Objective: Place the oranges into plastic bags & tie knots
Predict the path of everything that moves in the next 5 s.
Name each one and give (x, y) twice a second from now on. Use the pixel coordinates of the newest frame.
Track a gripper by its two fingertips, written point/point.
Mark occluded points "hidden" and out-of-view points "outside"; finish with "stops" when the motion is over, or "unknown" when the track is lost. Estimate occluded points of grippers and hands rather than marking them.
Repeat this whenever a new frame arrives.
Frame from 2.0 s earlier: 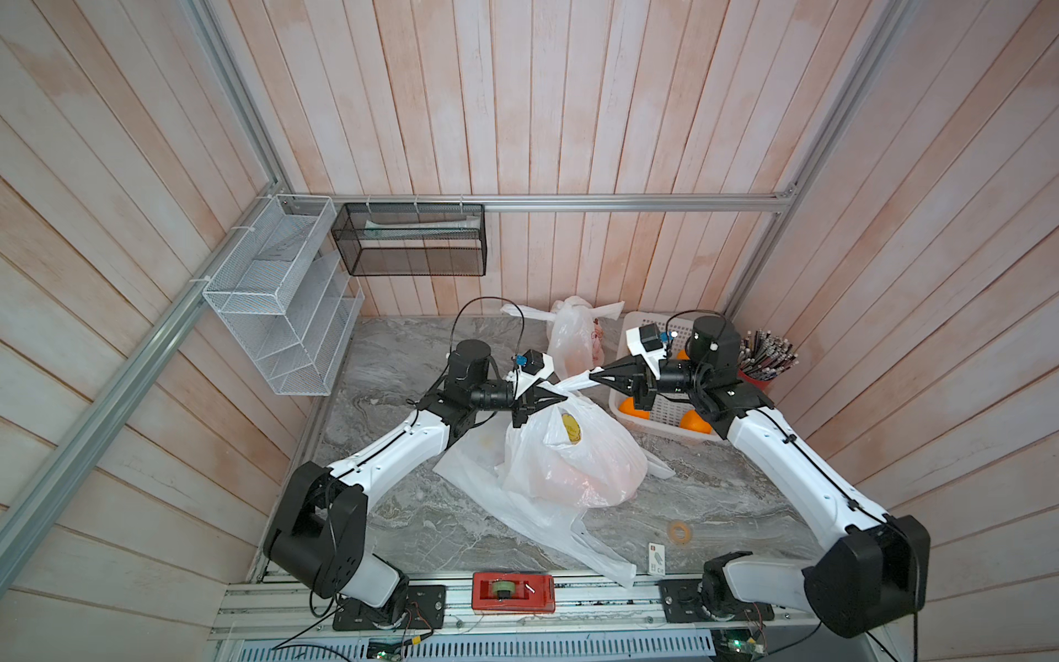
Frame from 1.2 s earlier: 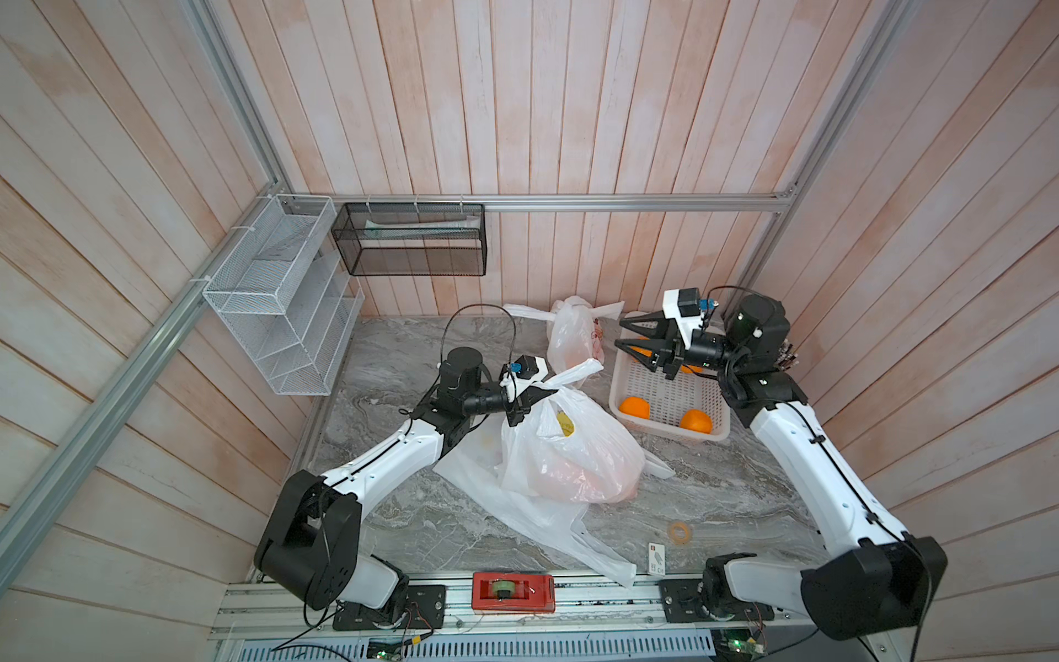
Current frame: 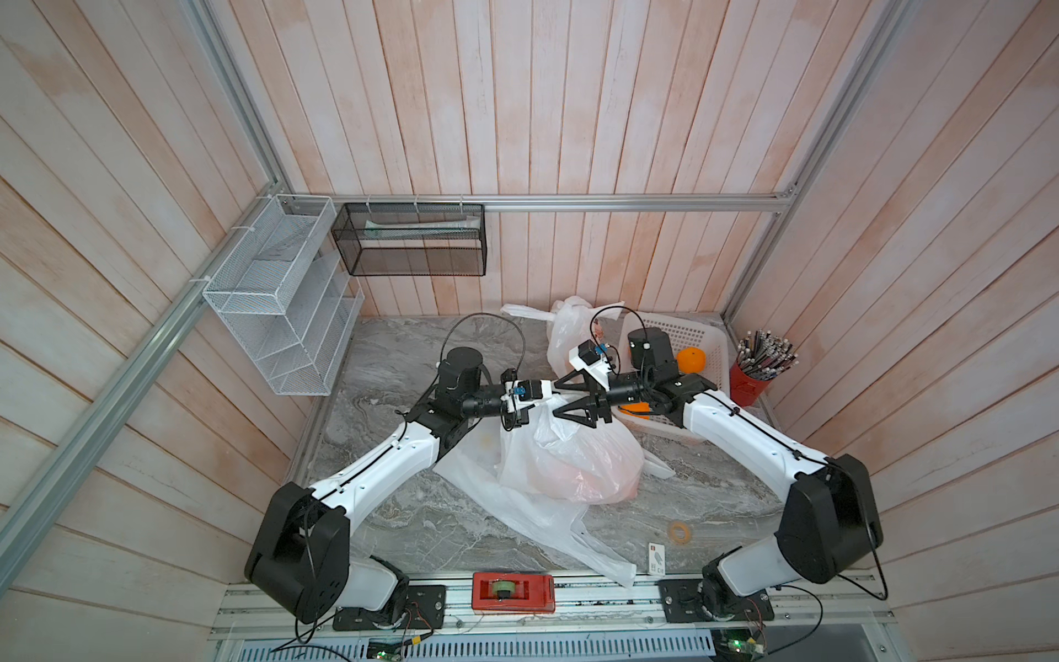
robot's left gripper: (559, 397)/(559, 397) (560, 395)/(560, 395) (562, 381)/(562, 381) (539, 381)/(546, 391) (549, 400)/(550, 402) (554, 408)/(557, 414) (529, 424)/(542, 452) (496, 395)/(511, 399) (522, 402)/(527, 389) (538, 397)/(542, 386) (540, 391)/(541, 389)
robot's right gripper: (554, 413)/(555, 387) (552, 403)/(553, 398) (557, 381)/(558, 379) (560, 371)/(561, 369) (543, 375)/(544, 373) (541, 390)/(542, 389) stops

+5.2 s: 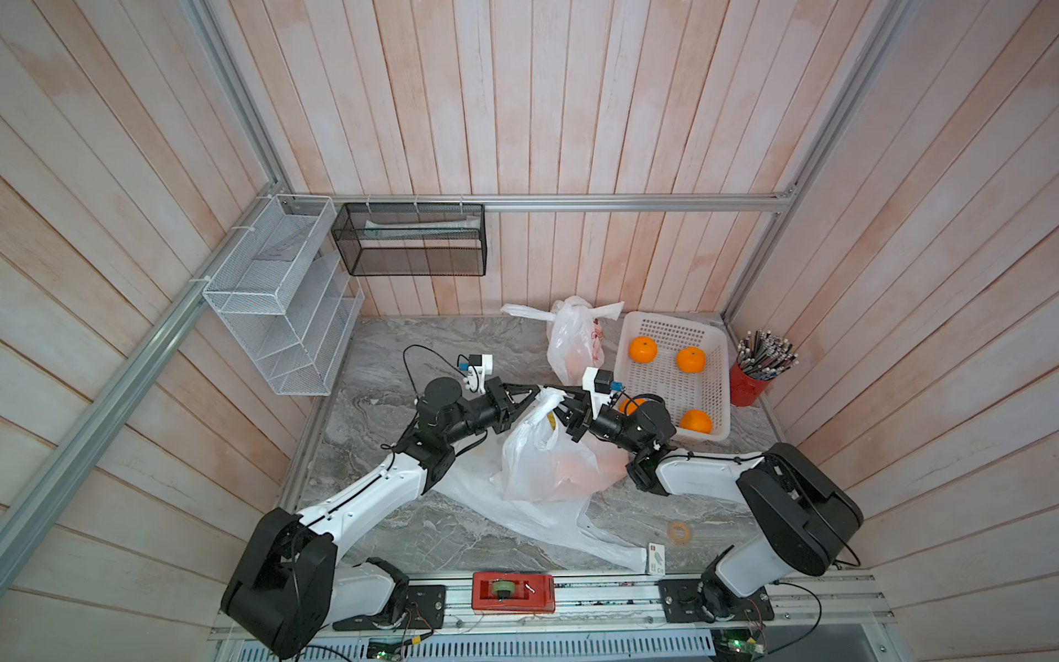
filled white plastic bag: (559, 449) (558, 444) (556, 444) (556, 444) (556, 444) (556, 444) (559, 445) (556, 449) (556, 446) (550, 426) (526, 387)
robot's left gripper: (539, 389)/(539, 389) (525, 379)/(525, 379) (533, 384)/(533, 384) (530, 381)/(530, 381) (528, 380)/(528, 380) (503, 371)/(503, 371) (487, 379)/(487, 379) (497, 383)/(497, 383) (493, 379)/(493, 379) (481, 384)/(481, 384) (449, 339)/(449, 339)
robot's right gripper: (541, 394)/(544, 387) (560, 412)/(578, 387) (553, 436)/(562, 426) (533, 421)/(543, 416) (535, 417)/(541, 414) (557, 417)/(557, 417) (605, 428)/(607, 427) (572, 452)/(592, 426) (574, 436)/(575, 435) (628, 411)/(629, 411) (617, 348)/(618, 347)

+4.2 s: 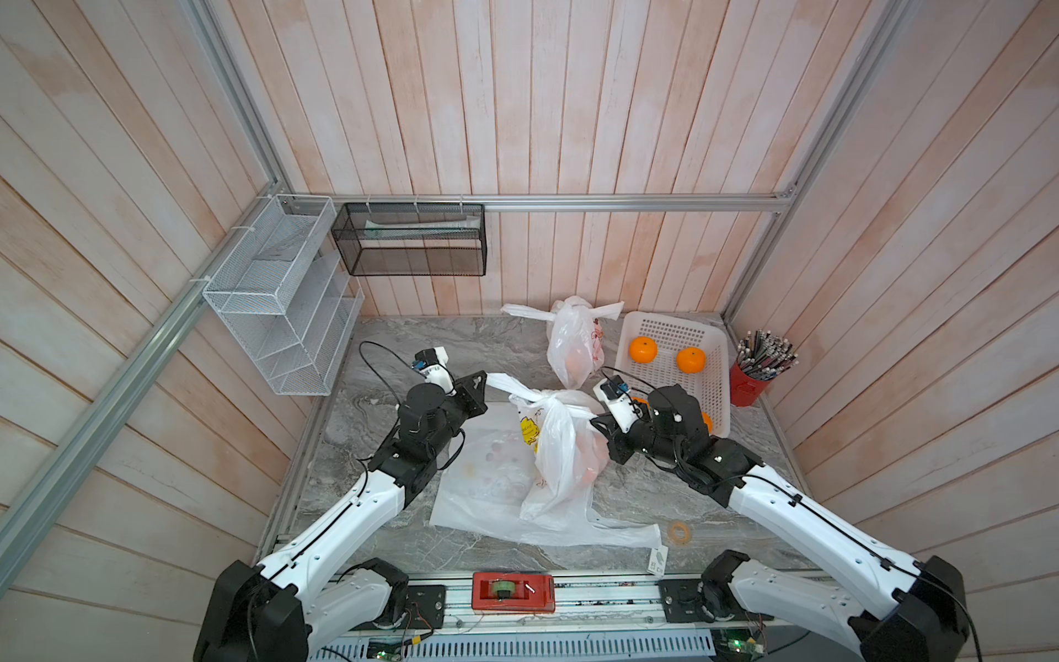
filled white plastic bag: (563, 447) (538, 408) (514, 369) (502, 354) stops
white plastic bag with faint print: (521, 482) (521, 481) (521, 480) (521, 480) (521, 480) (521, 480) (521, 480) (521, 480) (523, 476) (529, 462) (535, 447)
robot's left gripper: (483, 374)/(483, 374) (476, 384)/(476, 384) (423, 318)/(423, 318) (418, 311)/(418, 311) (397, 331)/(419, 318) (448, 354)/(478, 352) (561, 444)/(591, 453) (565, 473)/(592, 482) (567, 477)/(580, 481) (556, 457)/(556, 457) (521, 403)/(521, 403)
robot's right gripper: (593, 420)/(594, 419) (631, 400)/(632, 400) (589, 321)/(590, 321) (555, 303)/(556, 303) (582, 314)/(602, 312) (643, 361)/(673, 364) (668, 384)/(698, 396) (672, 389)/(704, 401) (674, 391)/(706, 403) (677, 393)/(711, 404) (671, 370)/(700, 381)

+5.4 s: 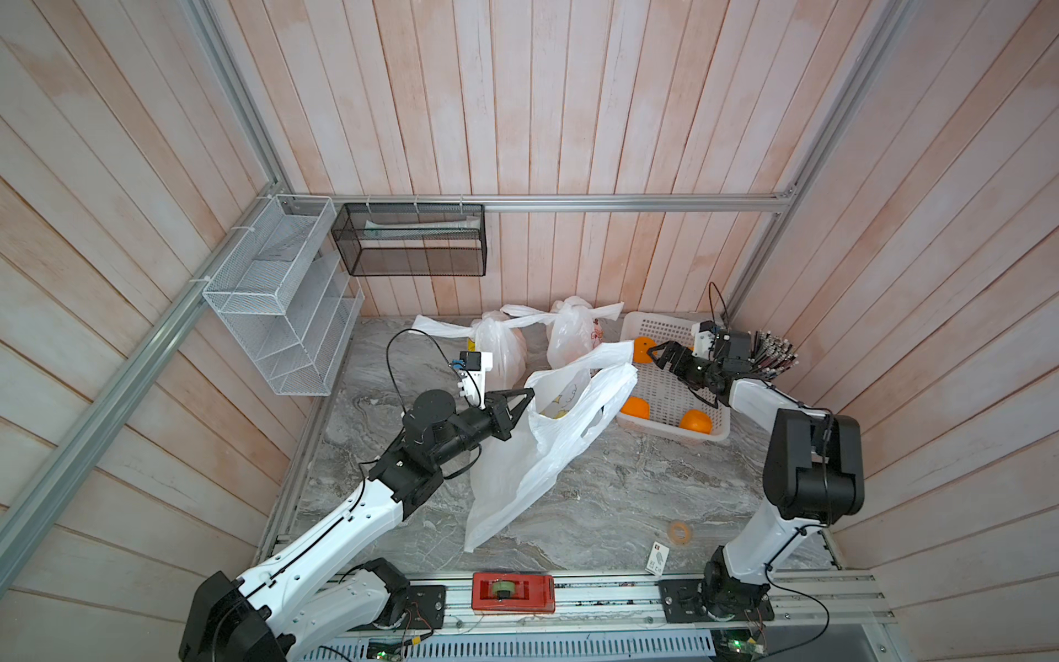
orange: (642, 349) (643, 352) (643, 355) (649, 362) (622, 386) (569, 399) hidden hidden hidden hidden hidden
robot's right gripper: (649, 351)/(672, 367) (634, 344)/(658, 362) (633, 342)/(647, 353) (653, 350)/(668, 359) (604, 385)/(616, 385) (561, 402)/(577, 397) (569, 397)/(586, 392) (597, 409)/(612, 408) (639, 387)/(667, 393) (634, 401)/(664, 406) (622, 410)/(640, 413)

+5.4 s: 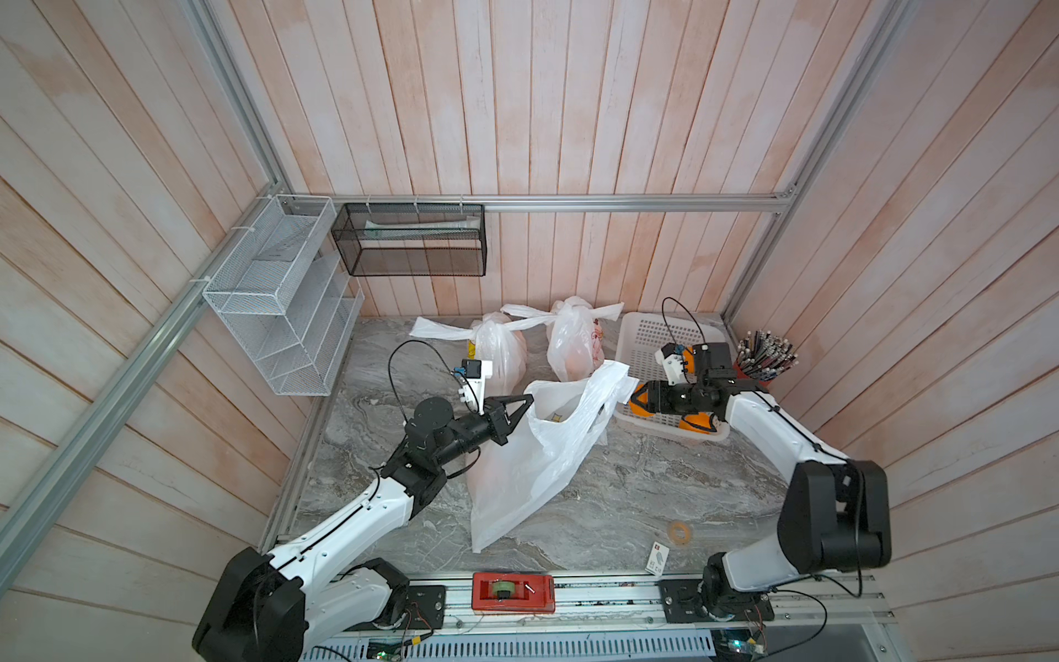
white plastic bag with faint print: (536, 447) (533, 447) (522, 447) (520, 444) (510, 453) (517, 447) (521, 445) (521, 445) (521, 446) (523, 450) (524, 455)
orange: (642, 401) (611, 419) (560, 403) (550, 394) hidden hidden hidden hidden hidden hidden hidden
orange: (697, 422) hidden hidden hidden hidden hidden (697, 422) (696, 422) (694, 421) (681, 390) (608, 358)
robot's left gripper: (532, 398)/(532, 398) (532, 398)/(532, 398) (528, 400)/(528, 400) (521, 394)/(521, 394) (518, 397)/(518, 397) (510, 395)/(510, 395) (506, 394)/(506, 394) (506, 394)/(506, 394) (507, 396)/(507, 396) (511, 399)/(511, 399) (516, 403)/(516, 403)
robot's right gripper: (633, 399)/(651, 400) (590, 417)/(604, 414) (548, 407)/(561, 403) (543, 395)/(552, 389) (532, 404)/(546, 395) (559, 393)/(576, 387) (643, 385)/(673, 391) (669, 412)/(707, 417) (676, 429)/(701, 432) (665, 388)/(687, 392) (589, 353)/(602, 345)

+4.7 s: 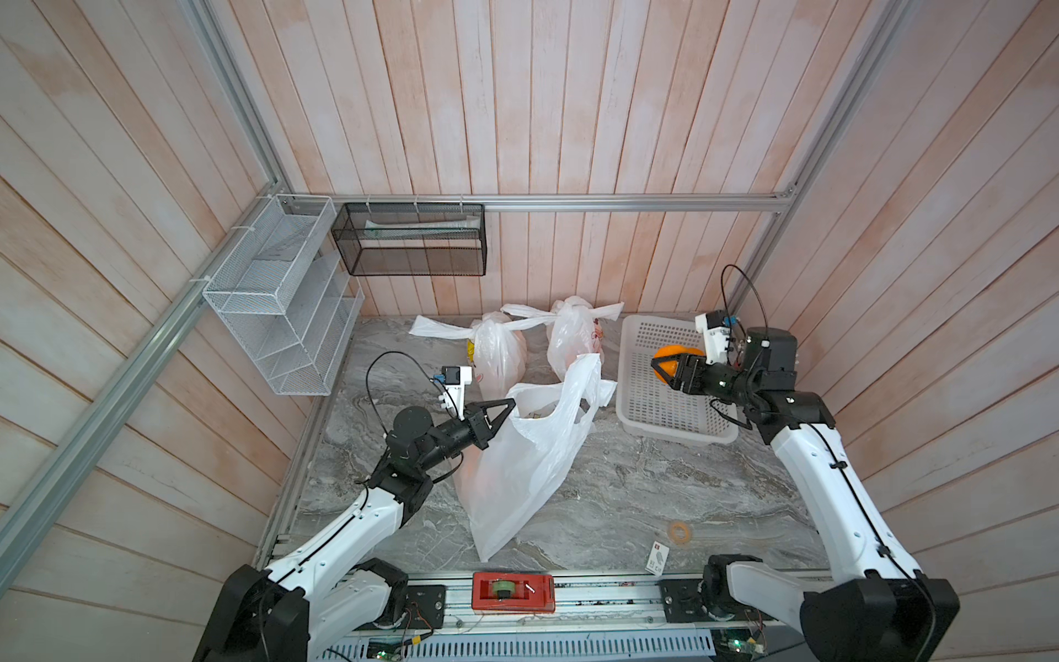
orange: (670, 362) (553, 354) (539, 392) (535, 412) (531, 418) hidden hidden hidden hidden hidden hidden
robot's right gripper: (653, 362)/(672, 364) (537, 362)/(549, 352) (531, 404)/(545, 396) (522, 416)/(536, 406) (519, 435)/(532, 424) (511, 425)/(525, 416) (511, 418)/(528, 406) (527, 400)/(539, 392) (648, 350)/(686, 353) (675, 364)/(713, 369) (668, 358)/(704, 362)

